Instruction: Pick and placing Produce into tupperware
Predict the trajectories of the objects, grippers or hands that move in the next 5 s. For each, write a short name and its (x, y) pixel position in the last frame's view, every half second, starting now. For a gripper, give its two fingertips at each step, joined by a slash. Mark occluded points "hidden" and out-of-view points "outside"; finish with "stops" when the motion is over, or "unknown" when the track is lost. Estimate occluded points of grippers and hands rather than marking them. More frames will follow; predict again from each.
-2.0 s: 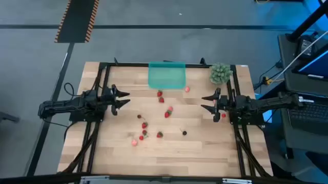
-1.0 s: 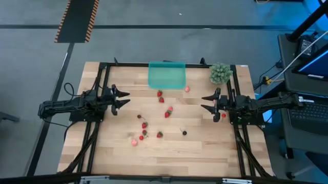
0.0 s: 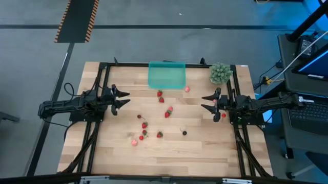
robot's left gripper: (130, 95)/(130, 100) (130, 94)/(130, 100) (130, 93)/(130, 99) (128, 88)/(128, 94) stops
robot's right gripper: (201, 105)/(202, 98) (202, 104)/(202, 98) (202, 106)/(202, 97) (202, 104)/(202, 95) (212, 97)/(215, 92) (212, 103)/(220, 100) (212, 100)/(220, 97) (210, 101)/(218, 98) (209, 101)/(217, 98) (209, 102)/(217, 99) (212, 102)/(220, 99)

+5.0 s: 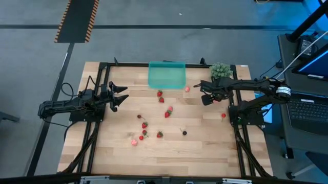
robot's right gripper: (212, 102)/(220, 99) (211, 103)/(219, 101) (210, 102)/(216, 101) (210, 101)/(213, 100) (188, 79)/(190, 77) (170, 69)/(172, 67) (160, 72)/(163, 70) (155, 74)/(157, 72) (162, 74)/(164, 73) (168, 75)/(170, 73) (170, 76)/(173, 75)

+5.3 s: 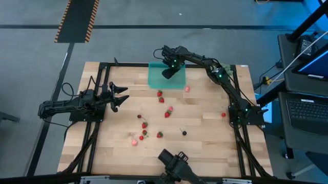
robot's right gripper: (170, 76)/(173, 74) (170, 76)/(174, 73) (173, 66)/(176, 63) (187, 75)/(189, 69) (205, 89)/(208, 85) (200, 92)/(204, 89) (191, 95)/(194, 90) (187, 97)/(190, 90) (188, 92)/(191, 86) (185, 92)/(187, 85) (186, 91)/(188, 88)

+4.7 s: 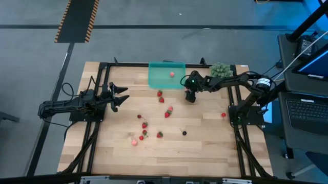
pink cherry: (172, 75) (172, 75) (172, 75) (172, 75) (172, 75) hidden hidden (169, 74) (166, 75) stops
pink cherry: (187, 89) (187, 89) (187, 91) (178, 74) (175, 68) hidden hidden hidden hidden hidden hidden
robot's right gripper: (185, 92)/(188, 86) (187, 92)/(189, 89) (184, 94)/(185, 91) (176, 76)/(177, 72) (172, 72)/(173, 69) (173, 73)/(174, 70) (174, 76)/(175, 73) (173, 77)/(175, 75) stops

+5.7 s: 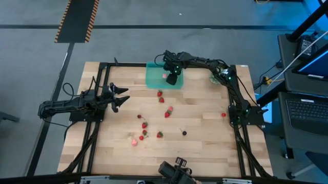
robot's right gripper: (172, 79)/(174, 75) (172, 77)/(174, 73) (181, 71)/(183, 68) (207, 88)/(209, 84) (219, 108)/(221, 105) (219, 117)/(221, 114) (220, 120)/(223, 114) (220, 118)/(225, 111) (221, 120)/(226, 113) (221, 120)/(226, 114) (222, 121)/(226, 117)

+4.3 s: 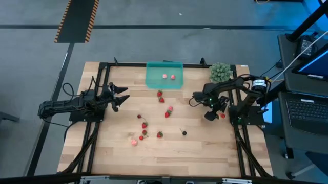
red cherry: (223, 116) (224, 116) (222, 116) (221, 116) (221, 116) hidden hidden (168, 79) (157, 73) hidden hidden
robot's right gripper: (218, 119)/(224, 113) (222, 122)/(227, 116) (222, 119)/(224, 117) (220, 118)/(223, 115) (220, 118)/(222, 115) (216, 113)/(218, 111) (185, 95)/(187, 93) (164, 83)/(165, 79) (153, 74)/(154, 72) (151, 74)/(152, 71) (151, 70)/(152, 68)

